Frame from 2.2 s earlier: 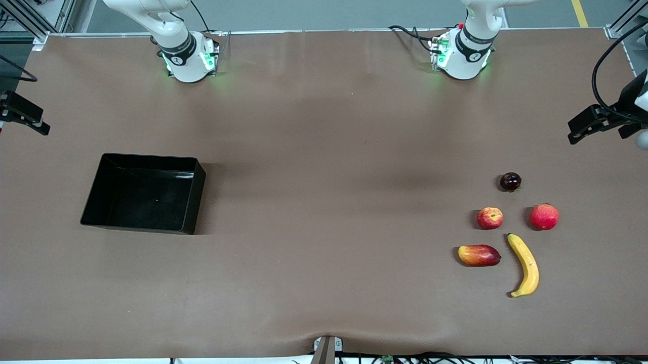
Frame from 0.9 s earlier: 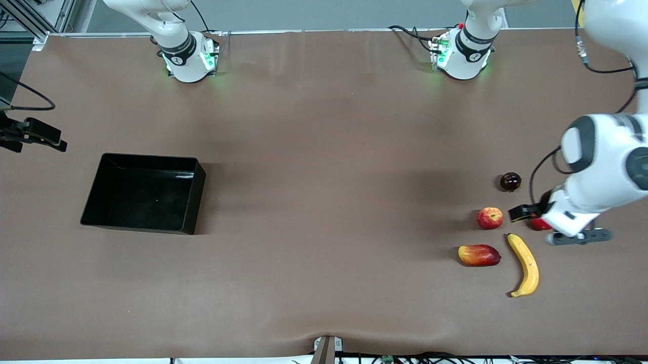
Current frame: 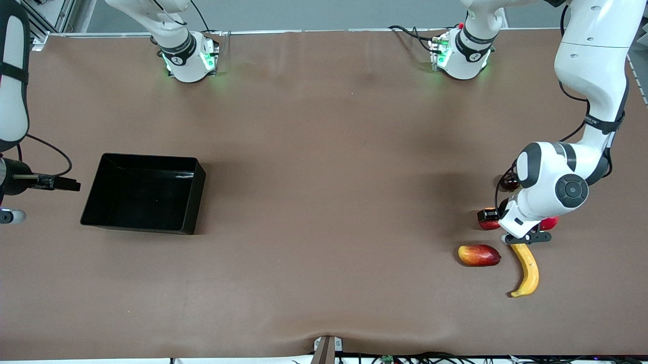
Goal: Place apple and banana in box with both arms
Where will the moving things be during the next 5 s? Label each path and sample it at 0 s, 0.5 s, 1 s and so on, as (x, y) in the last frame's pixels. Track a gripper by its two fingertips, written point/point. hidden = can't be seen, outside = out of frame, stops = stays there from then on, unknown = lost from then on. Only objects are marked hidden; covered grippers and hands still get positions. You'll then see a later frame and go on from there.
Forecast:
black box: (144, 193) (144, 193) (144, 193) (146, 193) (154, 187) (167, 176) (201, 175) (250, 182) (299, 188) (321, 193) (325, 196)
red-yellow apple: (490, 217) (499, 224) (512, 217) (506, 215) (504, 213) (504, 211) (501, 211) (496, 212) (491, 213) (455, 205) (408, 193)
robot's left gripper: (481, 220)/(501, 218) (489, 224)/(510, 223) (500, 217)/(524, 215) (491, 215)/(515, 213) (491, 214)/(515, 212) (491, 210)/(515, 208) (497, 212)/(521, 210) (495, 211)/(519, 209) (490, 212)/(514, 209) (447, 208)/(470, 202) (391, 193)/(412, 184)
robot's right gripper: (42, 184)/(77, 187) (43, 182)/(73, 187) (64, 190)/(91, 191) (96, 185)/(105, 185) (100, 180)/(101, 180) (104, 175)/(105, 175) (151, 178)/(152, 178) (218, 183)/(219, 182) (264, 190)/(265, 189) (272, 190)/(274, 190) (275, 188)/(289, 188)

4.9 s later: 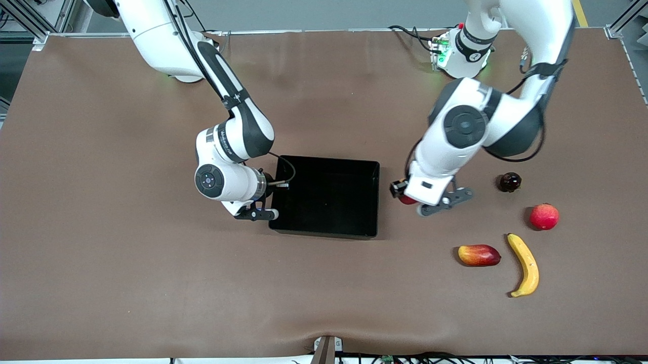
red-yellow apple: (408, 193) hidden hidden hidden hidden hidden (349, 192) stops
robot's left gripper: (398, 194)/(419, 186) (362, 189)/(382, 182) (354, 189)/(374, 182) (346, 194)/(366, 188) (340, 193)/(359, 189) (339, 197)/(366, 190) (413, 219)/(446, 209) (488, 246)/(519, 237) (509, 260)/(538, 252) (513, 262)/(528, 258) (523, 265)/(533, 263)
robot's right gripper: (277, 187)/(287, 187) (238, 181)/(266, 181) (173, 174)/(201, 177) (117, 165)/(143, 171) (42, 154)/(77, 157) (30, 152)/(70, 149) (37, 148)/(76, 145) (12, 148)/(54, 146) (6, 146)/(49, 145) stops

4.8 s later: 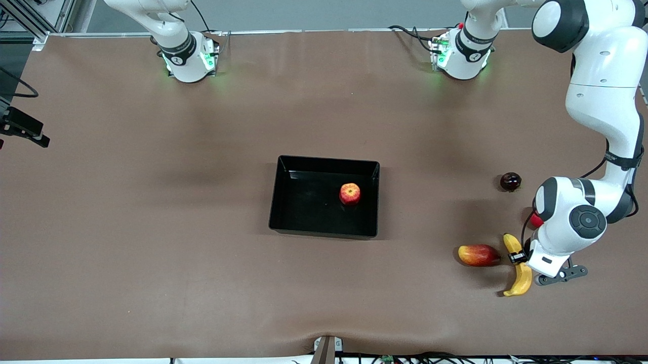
yellow banana: (520, 265) (521, 260) (465, 239) (376, 210) (333, 197) (318, 195) (314, 195) stops
robot's left gripper: (516, 262)/(526, 260) (534, 263)/(545, 261) (466, 235)/(479, 234) (363, 196)/(375, 194) (321, 185)/(331, 184) (311, 188)/(321, 187) (313, 197)/(327, 195) (346, 210)/(380, 202) (480, 199)/(521, 191) (526, 159)/(571, 151) (547, 132)/(591, 125)

